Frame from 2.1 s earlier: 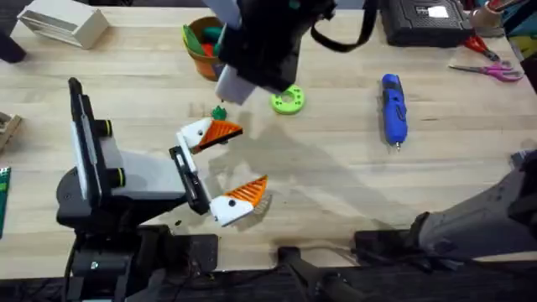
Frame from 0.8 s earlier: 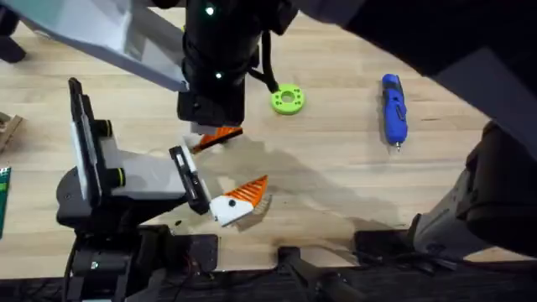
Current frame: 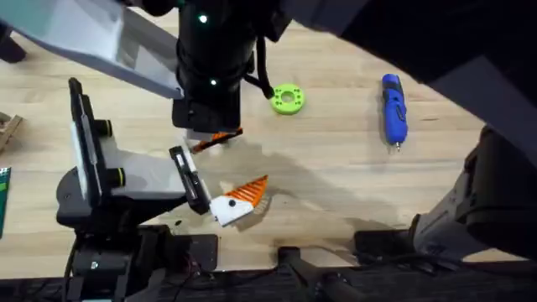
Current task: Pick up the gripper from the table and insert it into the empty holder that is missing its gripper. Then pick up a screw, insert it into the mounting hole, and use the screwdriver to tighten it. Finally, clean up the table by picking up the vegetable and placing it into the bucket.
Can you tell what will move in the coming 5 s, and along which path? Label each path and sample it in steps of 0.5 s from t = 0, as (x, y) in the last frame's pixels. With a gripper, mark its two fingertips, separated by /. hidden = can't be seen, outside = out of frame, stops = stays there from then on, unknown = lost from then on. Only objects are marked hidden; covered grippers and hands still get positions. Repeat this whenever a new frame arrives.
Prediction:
small black screw: hidden hidden hidden hidden hidden hidden (201, 133) (201, 133) (201, 133) (205, 142) (211, 156)
left gripper: (243, 131)/(267, 175) (243, 131)/(267, 175) (243, 131)/(267, 175) (243, 131)/(267, 176) (243, 132)/(268, 176) (243, 131)/(267, 175) (243, 131)/(267, 176) (243, 131)/(268, 176) (243, 131)/(268, 176) (247, 139)/(263, 167) (254, 150)/(255, 153)
right gripper: (204, 133)/(205, 130) (202, 133)/(203, 130) (201, 134)/(202, 131) (201, 135)/(202, 131) (199, 146)/(202, 122) (207, 134)/(219, 85) (261, 92)/(290, 57) (346, 79)/(389, 63) (383, 68)/(435, 74) (385, 71)/(437, 77) (384, 82)/(434, 87)

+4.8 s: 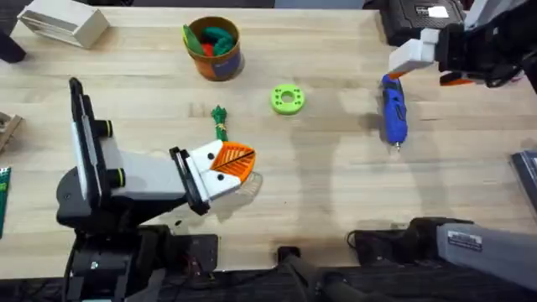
blue electric screwdriver: (394, 110) (394, 110) (394, 110) (394, 110) (393, 110) (394, 105) (405, 74) (389, 29) (317, 4) (268, 24) (236, 47)
right gripper: (388, 77)/(441, 84) (377, 89)/(423, 92) (367, 100)/(411, 101) (364, 104)/(407, 103) (372, 102)/(404, 101) (383, 94)/(406, 95) (395, 52)/(419, 56) (407, 5)/(430, 10) outside outside (219, 7)/(233, 2)

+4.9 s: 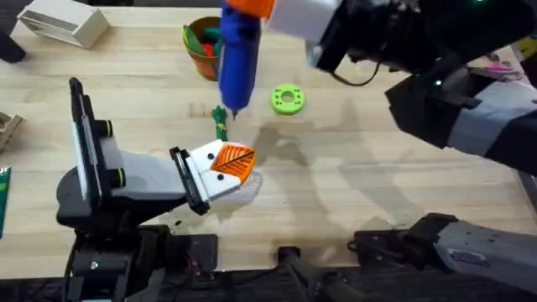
blue electric screwdriver: (240, 45) (221, 54) (202, 63) (183, 72) (178, 74) (176, 75) (176, 76) (176, 77) (176, 79) (175, 82) (175, 85)
right gripper: (223, 3)/(237, 0) (203, 26)/(218, 11) (183, 50)/(198, 22) (163, 74)/(178, 34) (159, 79)/(174, 36) (158, 82)/(172, 40) (159, 84)/(171, 41) (159, 85)/(171, 42) (159, 89)/(170, 44) (160, 98)/(169, 47) (161, 101)/(169, 50)

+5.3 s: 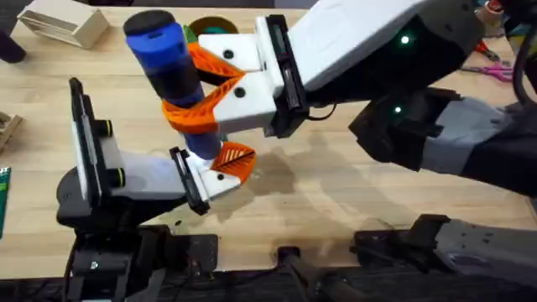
blue electric screwdriver: (175, 85) (175, 85) (173, 85) (172, 86) (171, 85) (186, 73) (227, 46) (346, 55) (358, 90) stops
small black screw: hidden hidden hidden hidden hidden (211, 156) (211, 156) (211, 156) (211, 156) (209, 151) (189, 130)
left gripper: (254, 150)/(255, 153) (254, 150)/(255, 153) (254, 150)/(255, 153) (254, 150)/(255, 153) (254, 150)/(255, 153) (254, 150)/(255, 153) (254, 150)/(255, 153) (254, 150)/(255, 153) (254, 150)/(255, 153) (252, 148)/(257, 156) (231, 126)/(261, 167)
right gripper: (161, 101)/(169, 50) (161, 101)/(169, 50) (160, 102)/(168, 51) (160, 104)/(167, 53) (159, 103)/(167, 51) (169, 81)/(178, 36) (196, 27)/(208, 3) (326, 53)/(344, 29) (338, 97)/(345, 73) (337, 98)/(346, 75) (337, 43)/(350, 21)

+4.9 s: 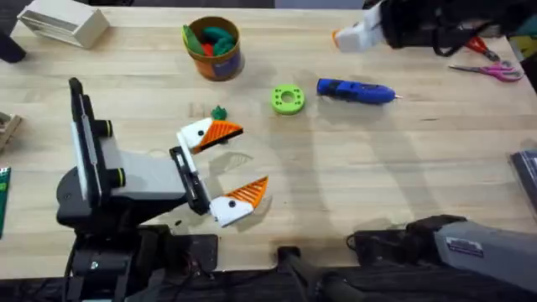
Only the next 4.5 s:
green toy vegetable bundle: (220, 125) (220, 125) (220, 125) (220, 125) (220, 125) (220, 125) (220, 125) (219, 125) (213, 89) (206, 45)
small black screw: (201, 133) (142, 120) (175, 108) hidden hidden hidden hidden hidden hidden hidden
left gripper: (243, 131)/(268, 176) (187, 105)/(233, 128) (203, 106)/(220, 118) (187, 104)/(214, 111) (177, 113)/(236, 111) (189, 123)/(248, 119) (206, 127)/(237, 125) (214, 125)/(225, 125) (209, 89)/(217, 89) (201, 44)/(210, 44)
right gripper: (333, 37)/(347, 13) (354, 69)/(362, 55) (366, 104)/(373, 96) (370, 117)/(377, 111) stops

